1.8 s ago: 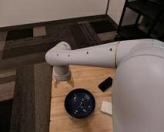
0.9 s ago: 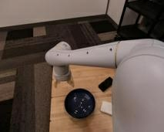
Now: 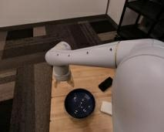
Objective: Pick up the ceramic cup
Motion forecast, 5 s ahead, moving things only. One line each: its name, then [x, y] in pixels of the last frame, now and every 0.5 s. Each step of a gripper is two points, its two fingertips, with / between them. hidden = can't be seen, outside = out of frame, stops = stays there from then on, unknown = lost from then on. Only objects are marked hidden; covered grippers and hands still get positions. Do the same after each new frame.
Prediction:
robot's right gripper: [58, 86]/[74, 84] [59, 85]/[74, 84] [62, 81]/[79, 79] [71, 78]/[87, 76] [83, 72]/[99, 70] [89, 69]/[105, 67] [89, 69]/[105, 67] [99, 68]/[115, 65] [110, 66]/[125, 63] [115, 65]/[129, 61] [116, 67]/[128, 62]

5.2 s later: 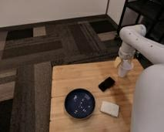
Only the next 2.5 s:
white cup: [125, 68] [125, 68] [126, 68] [126, 68] [126, 67] [124, 62]
robot's right gripper: [116, 67]/[127, 62] [115, 69]/[125, 63] [115, 71]/[125, 65] [118, 70]/[123, 67] [120, 66]/[120, 65] [116, 60]/[117, 59]

